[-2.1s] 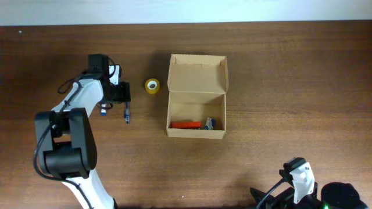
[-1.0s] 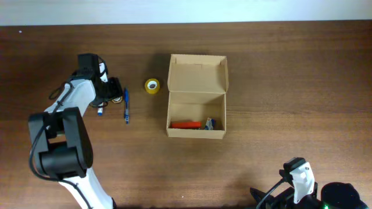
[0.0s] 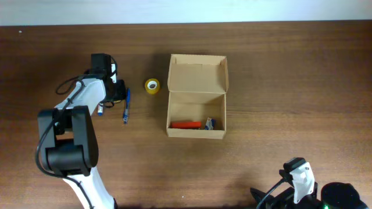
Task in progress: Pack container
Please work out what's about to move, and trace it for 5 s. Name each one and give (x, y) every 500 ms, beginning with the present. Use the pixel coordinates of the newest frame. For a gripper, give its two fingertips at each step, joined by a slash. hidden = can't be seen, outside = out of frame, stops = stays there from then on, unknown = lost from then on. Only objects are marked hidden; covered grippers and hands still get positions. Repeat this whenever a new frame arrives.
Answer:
yellow correction tape dispenser: (117, 95) (117, 96) hidden hidden (193, 109) (191, 110) hidden (188, 112) stops
robot's left gripper: (111, 97)/(123, 95) (112, 98)/(122, 96) (113, 80)/(125, 80) (173, 85)/(181, 95) (189, 103)/(191, 114) (185, 107)/(187, 118) (183, 106)/(185, 118) (182, 102)/(185, 116) (180, 72)/(185, 85) (129, 53)/(146, 65) (140, 72)/(155, 82)

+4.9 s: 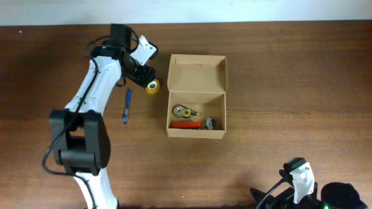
yellow tape roll: (152, 86) (153, 87) (152, 87) (152, 87) (152, 87) hidden hidden hidden (213, 121) (213, 124) (212, 126)
robot's left gripper: (139, 70)/(154, 79) (143, 75)/(160, 85) (145, 75)/(163, 87) (145, 74)/(163, 86) (146, 79)/(163, 89) (148, 81)/(158, 86) (143, 56)/(155, 62) (191, 73)/(200, 83) (212, 87)/(218, 97) (212, 93)/(218, 103) (188, 77)/(197, 85)

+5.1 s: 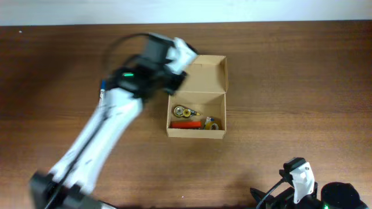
blue ballpoint pen: hidden (127, 106) (127, 106) (127, 106) (128, 106) (126, 94) hidden hidden (202, 109) (200, 115) (198, 118)
robot's left gripper: (170, 68)/(180, 76) (114, 80)/(127, 83) (119, 102)/(134, 104) (122, 106)/(135, 107) (126, 106)/(132, 107) (128, 108)/(129, 108) (141, 56)/(142, 56) (195, 96)/(196, 97) (195, 113)/(195, 113) (193, 108)/(196, 122) (156, 53)/(166, 66)

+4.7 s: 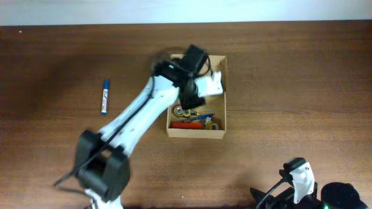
white marker with blue cap: (105, 98) (105, 98) (105, 98) hidden (105, 98) (108, 98) (115, 89) (138, 46) (205, 96) (198, 111) (196, 107)
robot's left gripper: (197, 92)/(200, 104) (111, 56)/(125, 65) (85, 83)/(99, 85) (99, 102)/(111, 103) (103, 104)/(114, 105) (106, 105)/(113, 105) (110, 98)/(111, 98) (141, 55)/(142, 56) (197, 98)/(197, 100) (193, 112)/(193, 113) (186, 107)/(189, 121)

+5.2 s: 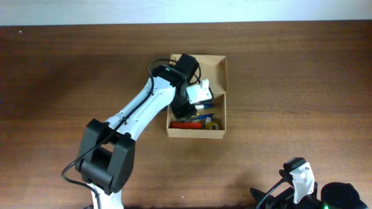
robot's left gripper: (185, 105)/(190, 116) (175, 81)/(184, 88) (146, 65)/(157, 70) (151, 74)/(158, 76) (148, 69)/(148, 69) (150, 62)/(150, 62) (161, 71)/(161, 71) (169, 71)/(169, 71) (174, 71)/(174, 71) (171, 61)/(171, 61) (169, 56)/(169, 56)
robot's right gripper: (252, 190)/(279, 173) (252, 190)/(278, 173) (252, 190)/(279, 173) (250, 179)/(276, 166) (248, 124)/(249, 124) (242, 90)/(242, 90) (242, 83)/(242, 83) (230, 86)/(230, 86) (227, 79)/(227, 79) (222, 75)/(222, 75) (218, 74)/(218, 74)

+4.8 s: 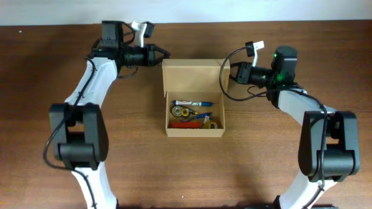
cardboard box with hinged lid: (195, 98) (193, 100) (192, 105) (191, 113) (190, 117) stops
robot's left gripper: (170, 54)/(170, 54) (167, 67)/(167, 67) (168, 69)/(168, 69) (161, 80)/(161, 80) (164, 92)/(164, 92) (162, 96)/(162, 96) (172, 119)/(172, 119) (173, 120)/(173, 120) (160, 105)/(160, 105) (146, 105)/(146, 105) (146, 109)/(146, 109)
robot's right gripper: (220, 68)/(220, 68) (218, 78)/(218, 78) (219, 74)/(219, 74) (216, 90)/(216, 90) (216, 91)/(216, 91) (225, 110)/(225, 110) (216, 127)/(216, 127) (217, 128)/(217, 128) (219, 118)/(219, 118) (233, 109)/(233, 109) (223, 103)/(223, 103)

